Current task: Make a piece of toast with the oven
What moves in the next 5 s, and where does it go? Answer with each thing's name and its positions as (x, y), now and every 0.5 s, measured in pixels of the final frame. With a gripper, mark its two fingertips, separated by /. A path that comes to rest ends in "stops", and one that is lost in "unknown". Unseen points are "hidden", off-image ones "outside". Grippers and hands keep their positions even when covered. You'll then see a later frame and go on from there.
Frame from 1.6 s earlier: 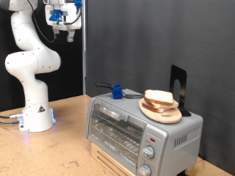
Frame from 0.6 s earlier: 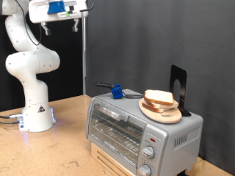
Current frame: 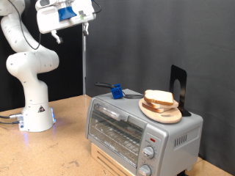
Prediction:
glass toaster oven door: (115, 131) (115, 131) (115, 131) (115, 131) (115, 131) (115, 131) (115, 131) (115, 131) (114, 132) (109, 135) (103, 143)
gripper: (63, 42)/(84, 36) (74, 48)/(94, 40) (75, 50)/(95, 41) (79, 60)/(99, 51) (81, 64)/(102, 53) (85, 77)/(104, 65) (88, 84)/(107, 72) (84, 97)/(103, 87) (82, 112)/(101, 102) (72, 117)/(92, 109) (49, 131)/(73, 125)

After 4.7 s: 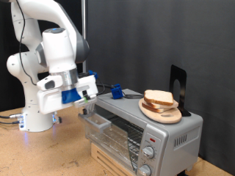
glass toaster oven door: (107, 137) (101, 146) (95, 156) (89, 166) stops
gripper: (62, 122)/(84, 114) (43, 136)/(67, 130) (35, 151)/(61, 146) (34, 168)/(60, 165) (46, 175)/(71, 171) (46, 163)/(70, 153) (52, 153)/(75, 139) (58, 128)/(78, 112) (62, 114)/(80, 97) (81, 90)/(91, 74) (82, 78)/(91, 69)

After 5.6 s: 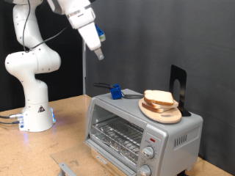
gripper: (101, 59)/(99, 54) (107, 44)/(107, 42) (107, 44)/(107, 41) (110, 62)/(110, 59) (113, 78)/(112, 74) (115, 87)/(115, 82) (116, 92)/(115, 86) (117, 95)/(116, 89) (117, 95)/(116, 89) stops

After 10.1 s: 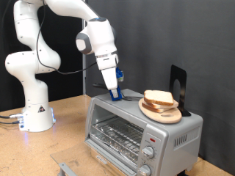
spatula with blue grip block: (118, 93) (117, 93) (119, 92) (120, 91) (124, 80) (124, 71) (116, 73) (99, 80) (100, 82) (107, 83) (109, 90)
gripper: (116, 96)/(116, 90) (116, 96)/(116, 91) (116, 96)/(117, 92) (116, 95)/(117, 92) (122, 83)/(122, 80) (121, 75)/(122, 72) (112, 74)/(115, 71) (90, 83)/(95, 79) (92, 85)/(96, 80) (98, 86)/(103, 81) (99, 94)/(105, 89)

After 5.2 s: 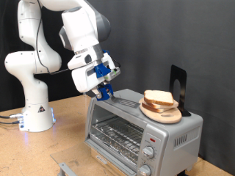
spatula with blue grip block: (110, 93) (115, 93) (119, 92) (120, 88) (122, 85) (126, 85) (130, 85) (134, 85) (140, 86) (142, 87) (142, 87)
slice of white bread: (159, 97) (159, 97) (160, 97) (161, 95) (161, 93) (161, 93) (160, 92) (161, 91) (168, 88) stops
gripper: (101, 96)/(107, 92) (106, 97)/(111, 92) (110, 95)/(115, 90) (112, 91)/(116, 86) (115, 87)/(118, 82) (116, 87)/(120, 82) (121, 88)/(124, 82) (128, 89)/(130, 83) (134, 89)/(136, 83) (137, 90)/(139, 84) (135, 91)/(137, 85)

